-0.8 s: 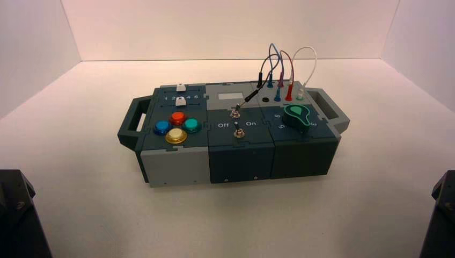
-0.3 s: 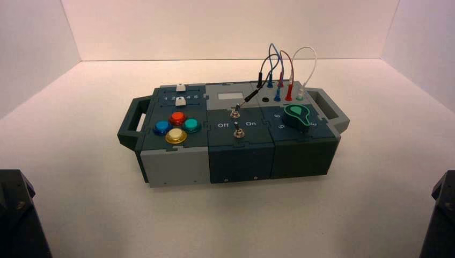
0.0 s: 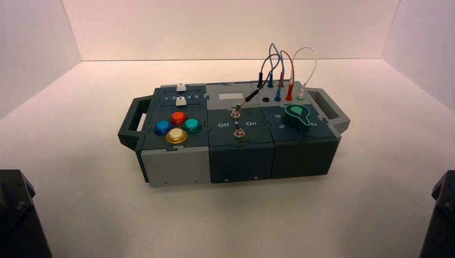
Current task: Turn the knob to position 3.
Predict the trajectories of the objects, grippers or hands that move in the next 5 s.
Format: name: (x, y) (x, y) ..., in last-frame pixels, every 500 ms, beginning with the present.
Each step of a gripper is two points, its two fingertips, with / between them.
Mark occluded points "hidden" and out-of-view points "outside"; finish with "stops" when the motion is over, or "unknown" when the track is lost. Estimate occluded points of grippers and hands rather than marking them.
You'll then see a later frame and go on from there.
robot's left gripper: outside (110, 2)/(110, 2) (176, 46)/(176, 46) (229, 82)/(229, 82) (248, 93)/(248, 93) (272, 115)/(272, 115) (284, 125)/(284, 125) (293, 122)/(293, 122) (300, 122)/(300, 122) (303, 124)/(303, 124) (308, 120)/(308, 120)
robot's right gripper: outside outside outside (401, 6)/(401, 6) (388, 10)/(388, 10) (392, 4)/(392, 4) stops

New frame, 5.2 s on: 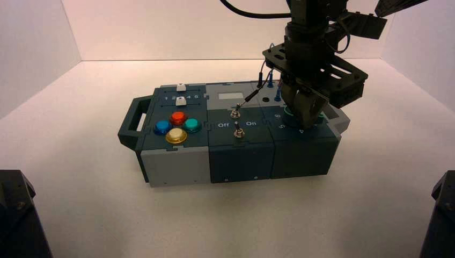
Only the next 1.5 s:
robot's right gripper: (394, 2)/(394, 2) (394, 2)/(394, 2) (394, 2)/(394, 2) outside

